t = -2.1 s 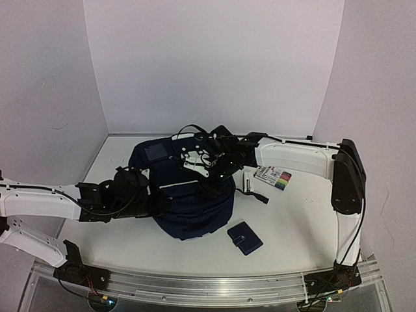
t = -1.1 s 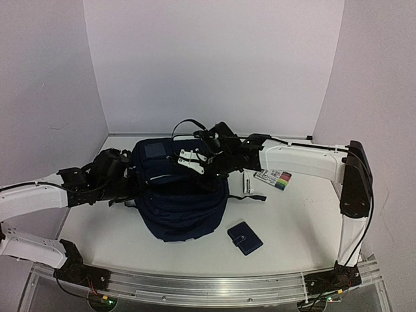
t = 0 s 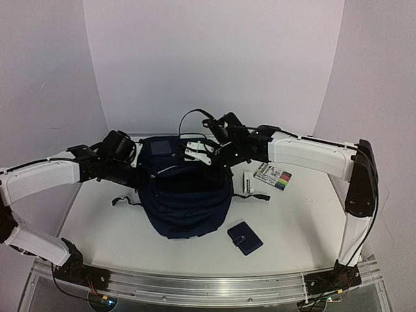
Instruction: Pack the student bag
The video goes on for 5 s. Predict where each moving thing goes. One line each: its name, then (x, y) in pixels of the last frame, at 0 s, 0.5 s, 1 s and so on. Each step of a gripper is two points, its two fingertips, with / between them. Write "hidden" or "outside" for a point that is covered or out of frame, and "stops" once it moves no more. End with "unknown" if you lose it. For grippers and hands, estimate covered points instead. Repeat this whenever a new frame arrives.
pack of coloured markers: (273, 177) (273, 177) (273, 177) (273, 177) (273, 177) (273, 177) (273, 175) (274, 176) (276, 183) (274, 192) (267, 198)
left gripper: (151, 178)/(150, 181) (150, 170)/(147, 180) (159, 170)/(154, 179) (166, 169)/(161, 177) (169, 168)/(166, 173) (172, 166)/(171, 170) stops
right gripper: (204, 172)/(207, 174) (205, 163)/(207, 165) (203, 163)/(206, 165) (213, 164)/(216, 166) (239, 167)/(245, 171) (265, 171)/(274, 175) (265, 179)/(270, 184) (267, 179)/(271, 183) (272, 185)/(276, 188) (278, 194)/(285, 196) (275, 198)/(283, 201)

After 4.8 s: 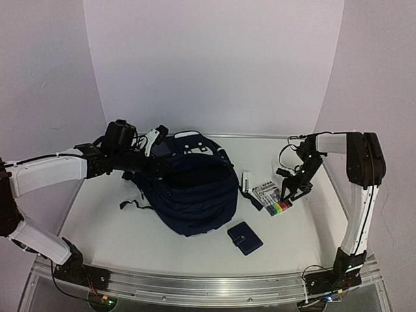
navy blue backpack: (188, 183) (188, 183) (187, 182) (182, 181) (180, 179) (180, 179) (179, 179) (175, 180) stops
pack of coloured markers: (272, 198) (259, 197) (251, 190) (242, 183) (233, 172) (235, 173) (241, 175) (233, 178) (227, 172) (225, 173) (229, 177)
white stapler: (246, 182) (239, 179) hidden (230, 172) hidden hidden hidden hidden hidden hidden hidden
right gripper: (281, 200)/(291, 200) (267, 194)/(273, 201) (258, 185)/(263, 195) (249, 182)/(251, 188) (229, 164)/(233, 170) (226, 164)/(233, 171) (243, 161)/(255, 169) (238, 168)/(245, 175) (234, 159)/(236, 164) (228, 161)/(233, 167) (226, 164)/(239, 174)

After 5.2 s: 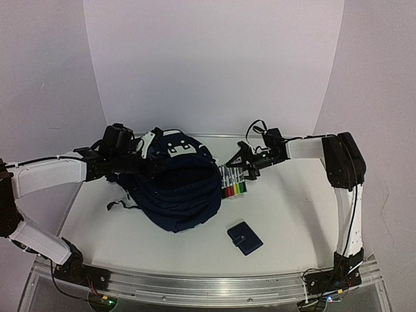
navy blue backpack: (172, 180) (172, 180) (172, 180) (168, 188) (164, 192) stops
pack of coloured markers: (232, 181) (231, 173) (230, 165) hidden hidden hidden (175, 183) stops
left gripper: (164, 167)/(163, 170) (163, 164)/(163, 168) (163, 162)/(162, 165) (152, 161)/(152, 164) (144, 163)/(144, 167) (143, 165)/(142, 168) (142, 166)/(141, 169) (140, 167)/(140, 170) (141, 168)/(140, 171) stops
right gripper: (226, 165)/(244, 178) (227, 163)/(238, 171) (228, 161)/(232, 165) (197, 178)/(199, 181) (174, 187)/(176, 189) (175, 188)/(177, 191) (177, 188)/(180, 192) (171, 190)/(175, 194) (184, 181)/(189, 184) (197, 172)/(205, 173) (210, 165)/(219, 166)

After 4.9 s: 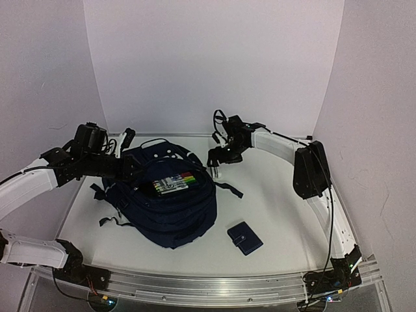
navy blue backpack: (162, 194) (162, 194) (162, 194) (162, 194) (162, 194) (162, 194) (162, 194) (163, 193) (166, 191) (179, 184) (181, 182)
pack of coloured markers: (176, 184) (176, 184) (176, 184) (176, 184) (176, 185) (176, 185) (177, 185) (178, 187) (180, 190) (184, 184) (184, 181)
white stapler: (215, 168) (219, 165) (223, 162) (205, 157) (174, 183) (171, 186) (172, 186) (173, 188) (174, 189) (177, 184) (174, 182)
left gripper: (142, 170)/(142, 173) (143, 170)/(142, 173) (143, 170)/(142, 174) (143, 170)/(142, 174) (142, 171)/(142, 174) (142, 172)/(141, 175) (142, 173)/(141, 176) (146, 176)/(145, 180) (153, 180)/(152, 183) (161, 167)/(160, 170) (145, 160)/(143, 166)
right gripper: (208, 165)/(218, 165) (216, 165)/(223, 168) (224, 166)/(228, 170) (209, 164)/(214, 167) (179, 189)/(186, 191) (183, 179)/(190, 182) (192, 165)/(200, 169) (197, 165)/(205, 171) (200, 174)/(208, 180) (204, 173)/(209, 177) (202, 170)/(206, 173)

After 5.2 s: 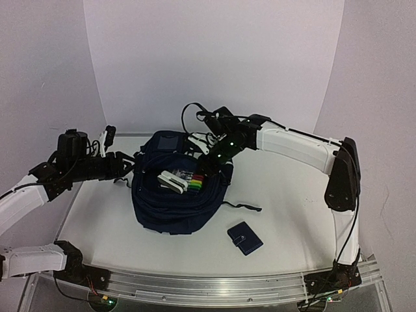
pack of coloured markers: (183, 181) (182, 182) (181, 184) (180, 185) (180, 185) (180, 184) (182, 183) (188, 182) (192, 182) stops
left gripper: (136, 160)/(134, 166) (152, 165)/(149, 170) (167, 169)/(164, 174) (182, 174)/(179, 178) (180, 182)/(177, 192) (179, 188)/(176, 200) (174, 182)/(172, 190) (158, 168)/(154, 182) (147, 160)/(143, 178) (147, 167)/(142, 181) (145, 174)/(138, 184)
right gripper: (201, 169)/(205, 172) (197, 171)/(201, 174) (194, 173)/(198, 176) (190, 175)/(194, 179) (185, 183)/(192, 188) (182, 189)/(191, 195) (188, 189)/(196, 194) (201, 188)/(207, 192) (211, 187)/(215, 190) stops

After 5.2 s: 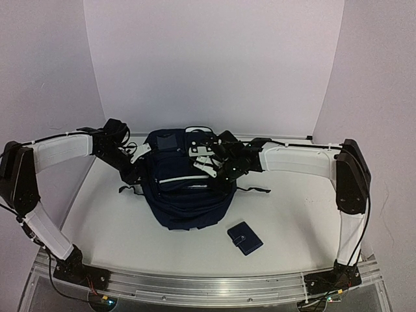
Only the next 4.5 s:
left gripper: (144, 177)/(137, 185) (148, 181)/(140, 187) (150, 183)/(140, 189) (152, 186)/(142, 193) (147, 181)/(136, 189) (150, 184)/(139, 192) (152, 187)/(142, 195) (155, 189)/(144, 197) (155, 191)/(144, 199) (151, 189)/(140, 198)

